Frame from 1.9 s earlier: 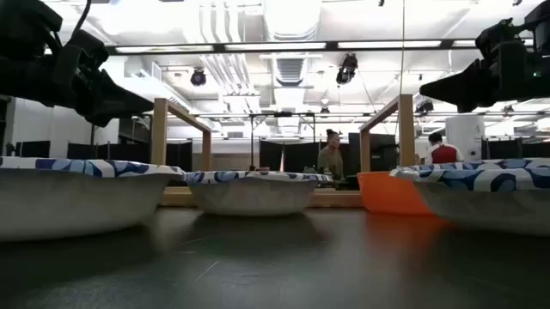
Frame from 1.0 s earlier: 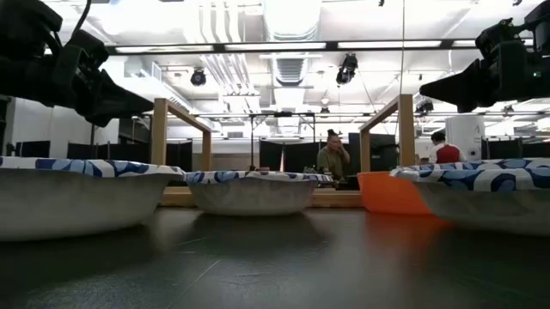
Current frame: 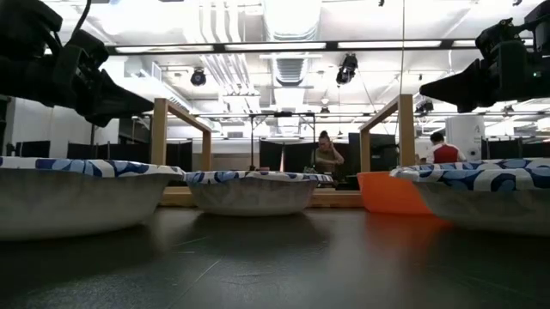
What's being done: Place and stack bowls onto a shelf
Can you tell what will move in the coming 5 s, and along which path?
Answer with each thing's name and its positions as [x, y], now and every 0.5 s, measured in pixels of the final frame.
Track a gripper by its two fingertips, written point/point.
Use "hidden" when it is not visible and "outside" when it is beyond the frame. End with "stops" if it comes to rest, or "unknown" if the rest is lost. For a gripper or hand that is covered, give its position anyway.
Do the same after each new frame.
left gripper: [154, 106]/[152, 108] [154, 106]/[152, 108] [154, 106]/[152, 108] [154, 106]/[152, 108] [154, 106]/[152, 108] [154, 106]/[152, 108] [155, 79]/[153, 82] [151, 33]/[149, 37] [139, 7]/[137, 11] outside outside
right gripper: [419, 88]/[421, 93] [419, 88]/[421, 93] [419, 88]/[421, 93] [419, 88]/[421, 93] [419, 88]/[421, 93] [419, 88]/[421, 93] [421, 73]/[422, 77] [423, 50]/[424, 54] outside outside outside

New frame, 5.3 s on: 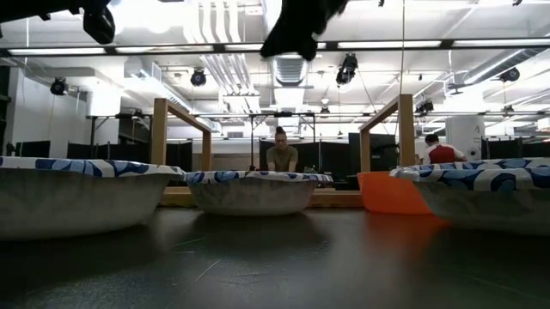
blue-patterned paper bowl: [256, 192] [256, 192] [256, 192] [254, 192] [250, 184] [245, 158] [240, 168] [238, 179] [241, 185] stops
right gripper: [261, 53]/[265, 57] [250, 99]/[256, 101] [239, 145]/[248, 146] [246, 177]/[255, 176] [255, 176]/[260, 174] [258, 146]/[261, 144] [260, 159]/[263, 157] [259, 162]/[267, 163] [256, 123]/[267, 130] [287, 91]/[304, 105] [344, 166]/[360, 166]

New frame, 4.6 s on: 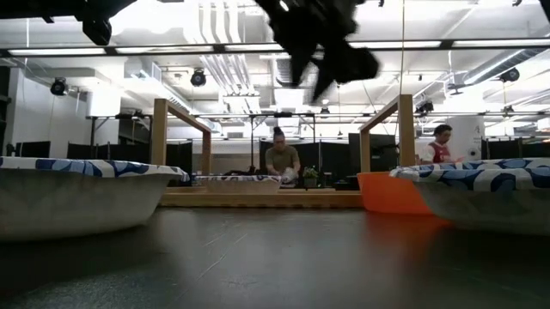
orange plastic bowl: [406, 193] [407, 193] [393, 191] [349, 142] [327, 130] [331, 165] [333, 185] stops
left gripper: outside outside outside outside outside outside outside [160, 2]/[158, 6] outside outside [9, 117]/[27, 118]
right gripper: [295, 86]/[313, 101] [356, 186]/[372, 182] [360, 185]/[365, 182] [327, 132]/[332, 128] [312, 120]/[316, 117] [318, 161]/[321, 158] [318, 175]/[323, 173] [309, 86]/[317, 88] [347, 20]/[351, 24] outside outside

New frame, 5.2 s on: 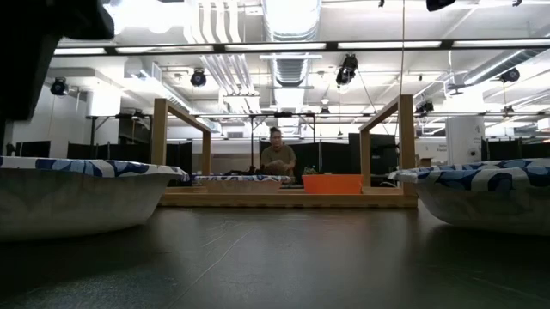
blue-patterned paper bowl: [70, 197] [70, 197] [73, 197] [186, 109] [262, 86] [251, 134] [243, 158] [241, 174] [241, 180] stops
left gripper: [9, 117]/[27, 118] [0, 176]/[0, 172] [0, 194]/[3, 191] [133, 92]/[137, 87] [235, 68]/[239, 64] [244, 124]/[246, 121] [243, 131]/[245, 129] [244, 107]/[246, 107] [228, 68]/[232, 65] [117, 118]/[124, 117] [51, 176]/[66, 178]

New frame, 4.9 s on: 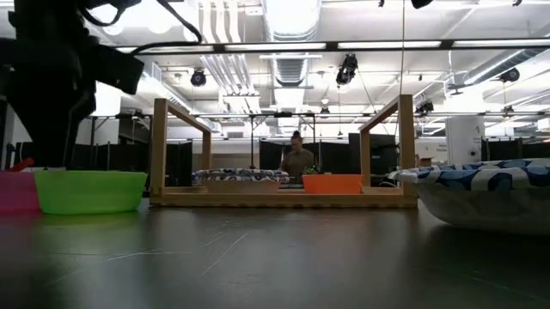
green plastic bowl: [90, 191] [90, 191] [102, 163] [265, 45] [318, 78] [323, 127] [329, 158] [334, 181] stops
left gripper: [50, 168]/[65, 173] [57, 207]/[67, 202] [81, 156]/[88, 153] [250, 35]/[255, 30] [316, 78]/[319, 74] [326, 130]/[329, 127] [327, 144]/[329, 141] [325, 148]/[327, 144] [255, 113]/[259, 112] [119, 82]/[138, 88] outside

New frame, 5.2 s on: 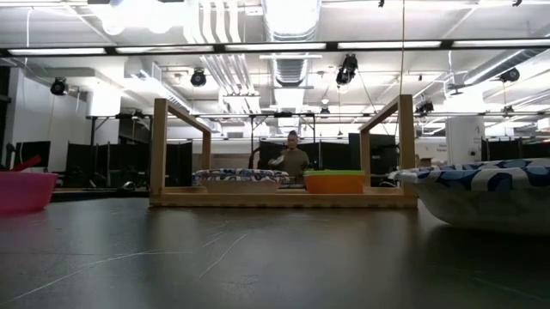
blue-patterned paper bowl: hidden hidden hidden hidden [186, 33] [229, 93] [247, 135] [243, 153] [238, 172] stops
left gripper: outside outside outside outside outside [240, 124]/[243, 121] [237, 132]/[240, 129] [231, 145]/[235, 143] [226, 158]/[229, 157] [240, 91]/[244, 88] [242, 8]/[247, 4]

